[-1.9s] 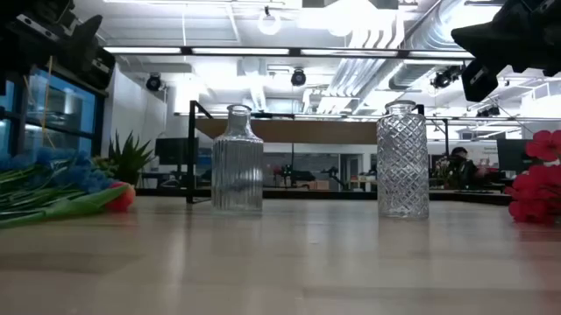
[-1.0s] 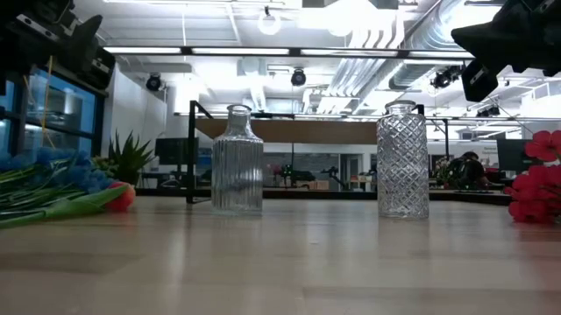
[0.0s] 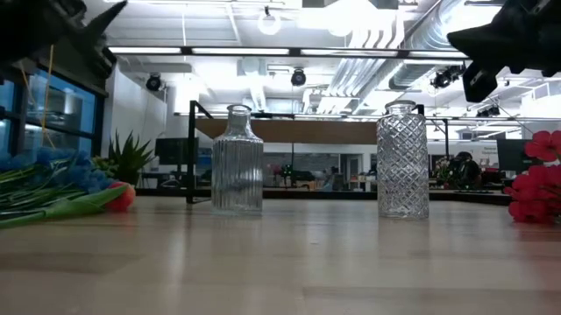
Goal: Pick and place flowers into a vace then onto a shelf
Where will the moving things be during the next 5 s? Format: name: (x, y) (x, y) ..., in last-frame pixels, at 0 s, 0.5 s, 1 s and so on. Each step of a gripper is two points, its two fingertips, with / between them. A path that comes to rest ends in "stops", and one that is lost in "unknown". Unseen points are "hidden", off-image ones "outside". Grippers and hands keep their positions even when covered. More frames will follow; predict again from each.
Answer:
robot's left gripper: (127, 4)/outside outside outside outside outside outside outside outside outside stops
robot's right gripper: (441, 47)/(441, 47) (446, 10)/(446, 10) outside outside outside outside outside outside outside outside outside

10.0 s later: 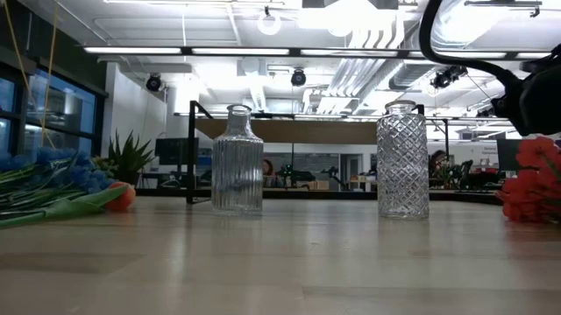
red flower bunch: (534, 184) (480, 196) (477, 196) (473, 196) (514, 194) (472, 194) (421, 172) (382, 146) (361, 114) (337, 7) (348, 10)
robot's right gripper: outside outside outside outside outside outside outside outside (541, 151)/(541, 151) outside outside

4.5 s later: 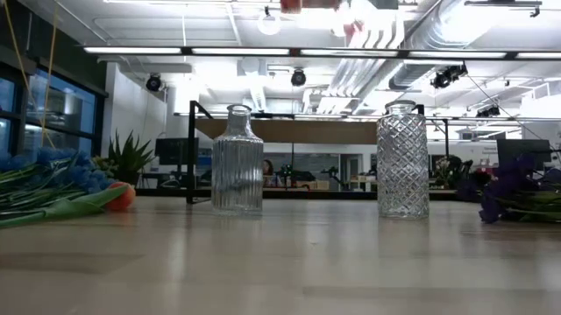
red flower bunch: (337, 7) (348, 10) (359, 12) (366, 13) (373, 14) (387, 13) (399, 13) (411, 15) (422, 18) (415, 24) (400, 32)
robot's right gripper: outside outside (346, 7)/(346, 7) (373, 18)/(373, 18) outside outside outside outside (424, 28)/(424, 28) (403, 27)/(403, 27) (391, 44)/(391, 44)

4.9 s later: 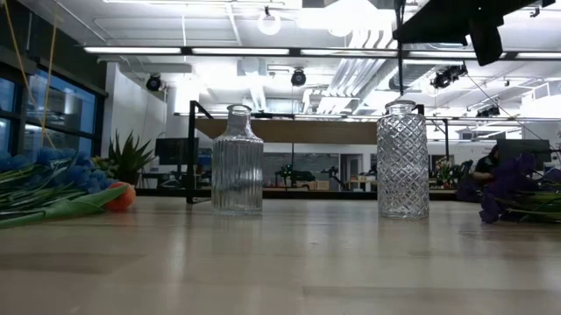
red flower bunch: (400, 31) (399, 34) (398, 36) (394, 39) (393, 41) (392, 43) (391, 48) (389, 50) (391, 51) stops
robot's right gripper: (392, 45)/(392, 45) (391, 45)/(391, 45) (394, 57)/(394, 57) (388, 74)/(388, 74) (387, 74)/(387, 74) (387, 75)/(388, 77) (384, 73)/(389, 80) (388, 65)/(393, 73) (394, 45)/(397, 56) (399, 46)/(401, 58) (403, 48)/(407, 68)

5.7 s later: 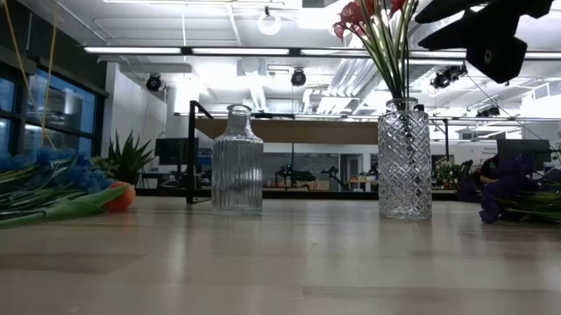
robot's right gripper: (415, 31)/(416, 52) (550, 34)/(549, 64) outside outside outside outside outside outside outside outside outside

